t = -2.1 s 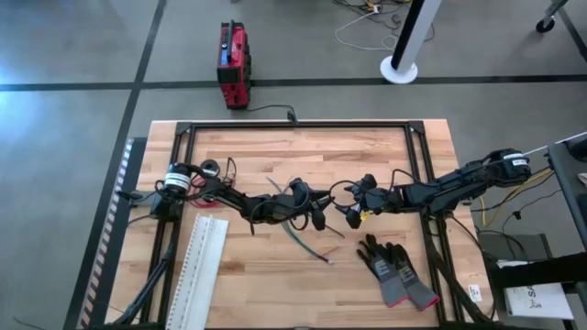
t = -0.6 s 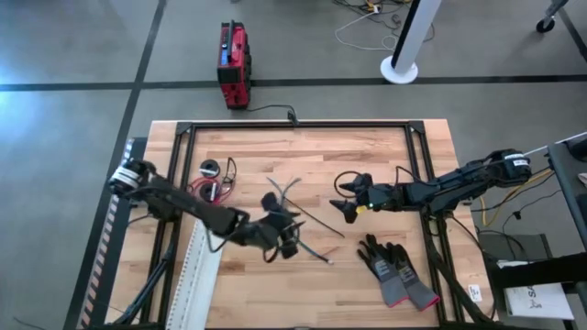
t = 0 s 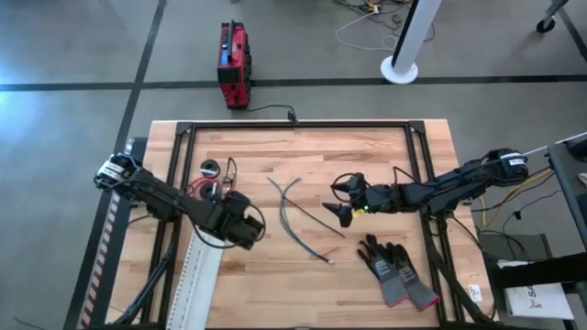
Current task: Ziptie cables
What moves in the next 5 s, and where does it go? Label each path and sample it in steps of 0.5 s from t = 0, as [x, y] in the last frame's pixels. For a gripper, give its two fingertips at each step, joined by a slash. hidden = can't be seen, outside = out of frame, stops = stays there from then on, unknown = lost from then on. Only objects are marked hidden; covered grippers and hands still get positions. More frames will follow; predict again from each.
white slotted cable duct: [190, 273] [190, 273] [187, 273] [187, 273] [189, 273] [215, 262] [235, 245] [241, 235] stops
white flat duct cover: [207, 275] [207, 275] [207, 275] [207, 275] [207, 275] [225, 276] [232, 274] [236, 270] stops
blue-green wire bundle: [291, 225] [291, 225] [291, 225] [291, 225] [291, 225] [292, 225] [300, 228] [309, 231] stops
black zip tie: [315, 217] [315, 217] [315, 217] [315, 217] [315, 217] [316, 217] [327, 211] [339, 204] stops
left gripper: [246, 220]/[253, 234] [209, 231]/[225, 242] [202, 233]/[219, 243] [202, 233]/[218, 243] [202, 237]/[211, 241] [238, 230]/[244, 235] [268, 224]/[273, 232] [276, 220]/[281, 232] [270, 220]/[275, 229] [272, 218]/[275, 224] [276, 217]/[278, 221]
right gripper: [330, 186]/[322, 204] [322, 198]/[315, 218] [307, 207]/[302, 230] [308, 215]/[302, 239] [308, 215]/[302, 239] [312, 217]/[308, 242] [323, 229]/[326, 256] [333, 249]/[340, 274] [339, 261]/[344, 281] [341, 273]/[343, 284] [346, 254]/[347, 258]

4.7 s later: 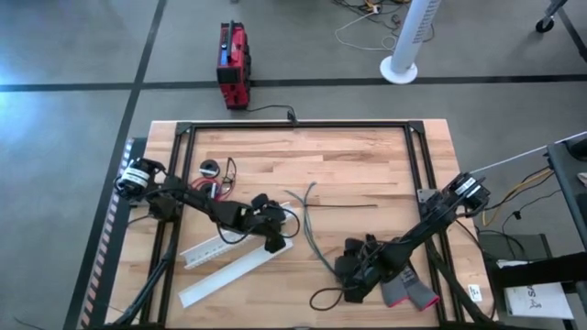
white slotted cable duct: [238, 236] [238, 236] [244, 233] [264, 227] [296, 216] stops
blue-green wire bundle: [311, 234] [316, 228] [334, 198] [349, 172] [356, 152] [331, 160] [268, 179] [229, 197] [231, 209] [253, 217] [264, 219]
black zip tie: [341, 205] [338, 207] [350, 196] [358, 184] [344, 158] [314, 170] [267, 169] [232, 162] [223, 166] [213, 176] hidden
left gripper: [274, 217]/[276, 222] [277, 216]/[279, 221] [286, 216]/[287, 220] [306, 214]/[307, 218] [337, 207]/[337, 213] [317, 195]/[319, 208] [260, 199]/[262, 216] [234, 198]/[234, 207] [236, 189]/[236, 195] [249, 201]/[250, 206] [259, 212]/[259, 216]
right gripper: [341, 278]/[343, 282] [349, 237]/[350, 242] [362, 199]/[362, 203] [375, 168]/[375, 171] [385, 147]/[385, 151] [357, 154]/[357, 158] [286, 172]/[286, 176] [247, 197]/[247, 201] [251, 217]/[252, 220] [284, 218]/[285, 222] [285, 218]/[286, 222]

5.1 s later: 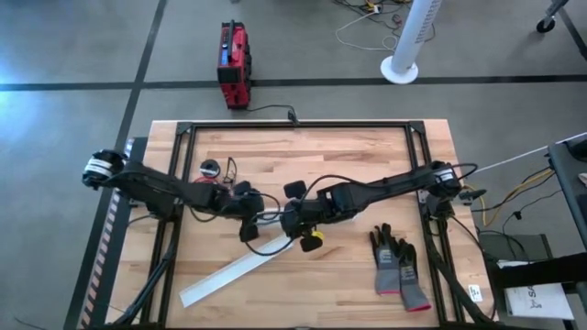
blue-green wire bundle: [266, 220] [269, 222] [271, 224] [272, 225] [273, 227] [276, 227] [279, 225] [281, 225] stops
left gripper: [260, 214]/[260, 218] [255, 219]/[255, 222] [250, 222]/[251, 226] [249, 224]/[250, 227] [244, 224]/[245, 228] [246, 227]/[247, 231] [249, 228]/[249, 232] [249, 228]/[250, 232] [249, 228]/[250, 232] [248, 224]/[249, 231] [244, 218]/[245, 226]
right gripper: [285, 218]/[286, 222] [288, 218]/[289, 222] [290, 217]/[291, 221] [285, 213]/[287, 220] [271, 217]/[273, 226] [290, 217]/[292, 224] [303, 216]/[305, 222] [307, 216]/[308, 222] [311, 214]/[313, 221] [309, 214]/[311, 223] [283, 227]/[285, 238]

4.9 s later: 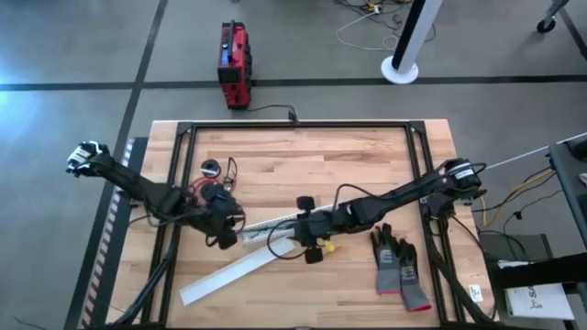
black zip tie: [236, 235] [236, 235] [236, 235] [238, 230] [240, 228] [239, 223] stops
left gripper: [244, 216]/[246, 225] [244, 223]/[243, 230] [241, 204]/[242, 212] [238, 198]/[238, 205] [238, 198]/[239, 205] [239, 196]/[241, 202] stops
right gripper: [288, 226]/[290, 237] [264, 231]/[266, 240] [238, 230]/[239, 237] [234, 225]/[235, 232] [239, 225]/[240, 231] [241, 222]/[242, 226] stops

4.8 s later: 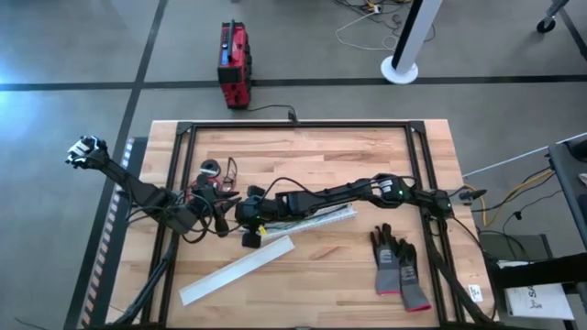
black zip tie: [240, 220] [239, 220] [239, 220] [242, 222] [245, 223] [248, 224] [251, 223] [253, 223] stops
left gripper: [240, 192]/[242, 198] [240, 192]/[242, 198] [239, 193]/[241, 199] [239, 196]/[241, 202] [239, 199]/[241, 205] [241, 208]/[242, 213] [244, 226]/[244, 232] [247, 229]/[247, 236] [250, 231]/[250, 237] stops
right gripper: [239, 220]/[240, 224] [238, 218]/[239, 222] [238, 218]/[239, 222] [242, 221]/[244, 225] [247, 225]/[249, 228] [252, 227]/[253, 230] stops

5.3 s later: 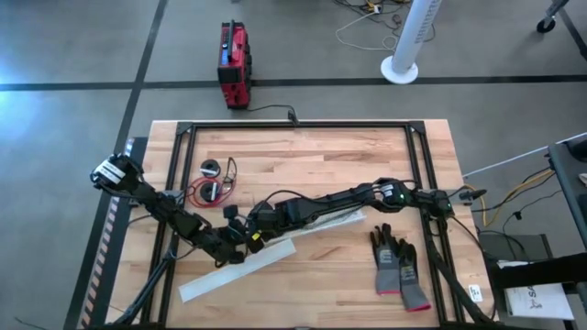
white slotted cable duct: [308, 225] [309, 225] [309, 225] [307, 224] [305, 220] [304, 218] [302, 215] stops
blue-green wire bundle: [305, 226] [305, 226] [305, 226] [304, 224] [302, 220] [300, 218] [299, 216] stops
right gripper: [252, 225]/[254, 228] [253, 225]/[255, 228] [253, 225]/[255, 228] [252, 225]/[254, 228] [251, 225]/[253, 228] [250, 224]/[252, 228] [249, 223]/[251, 227] [248, 222]/[249, 226] [255, 220]/[257, 226] [259, 216]/[262, 223] [262, 216]/[265, 223]

